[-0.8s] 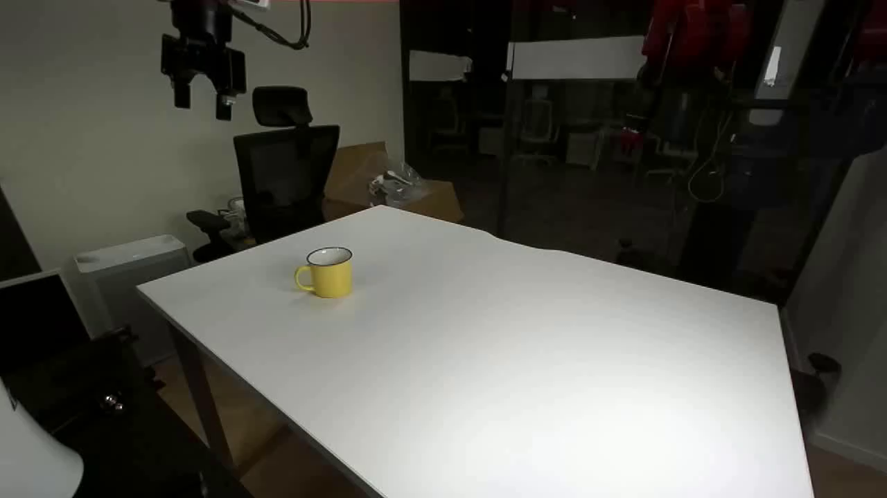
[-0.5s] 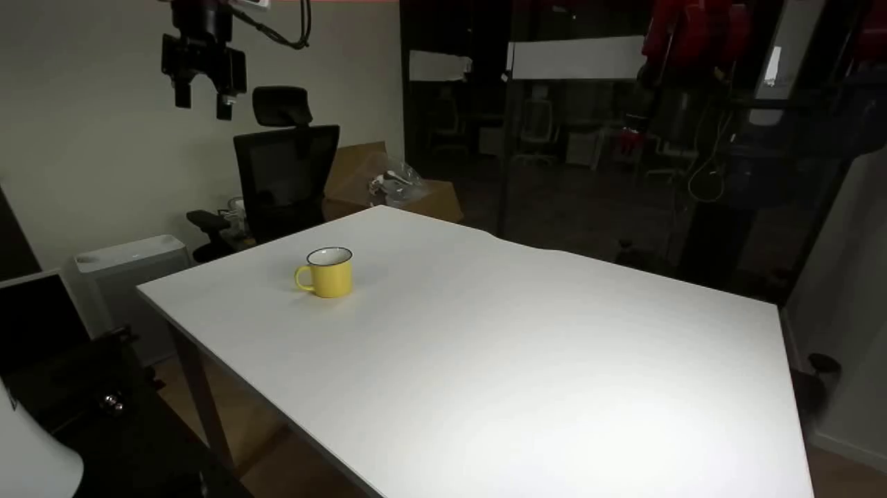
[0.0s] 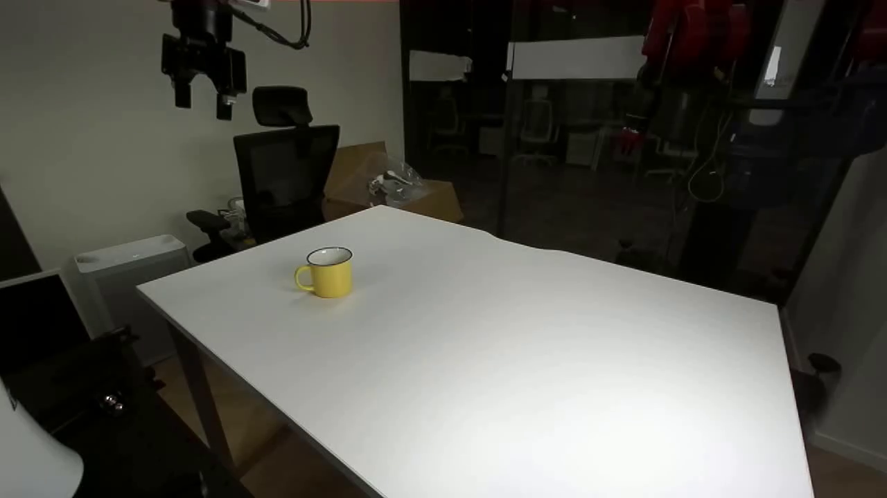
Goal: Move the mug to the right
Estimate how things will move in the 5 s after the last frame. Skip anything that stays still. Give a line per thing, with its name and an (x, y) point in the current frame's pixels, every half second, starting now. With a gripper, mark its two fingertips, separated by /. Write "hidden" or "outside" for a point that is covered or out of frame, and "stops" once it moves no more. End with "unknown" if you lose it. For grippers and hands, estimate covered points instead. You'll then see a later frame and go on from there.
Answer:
gripper: (224, 118)/(186, 107) (227, 119)/(189, 108) (317, 123)/(278, 130) (319, 125)/(281, 132) (320, 125)/(282, 132) (358, 153)/(316, 155) (376, 201)/(334, 197) (396, 208)/(355, 210) (392, 234)/(354, 236) (382, 236)/(344, 239) (361, 243)/(322, 247)

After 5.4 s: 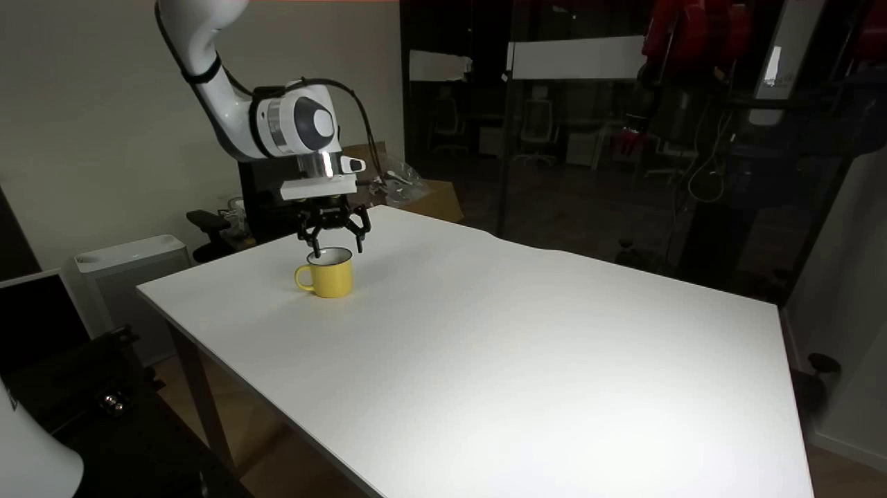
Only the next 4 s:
yellow mug: (327, 273) (328, 273) (331, 275) (329, 277) (337, 281) (368, 310) (378, 351) (380, 365) (381, 367)
gripper: (360, 250)/(321, 255) (363, 263)/(329, 267) (359, 268)/(347, 270) (354, 266)/(348, 267) (358, 267)/(354, 267) (396, 295)/(391, 295) (405, 346)/(399, 344) (416, 360)/(396, 348) (426, 345)/(381, 325)

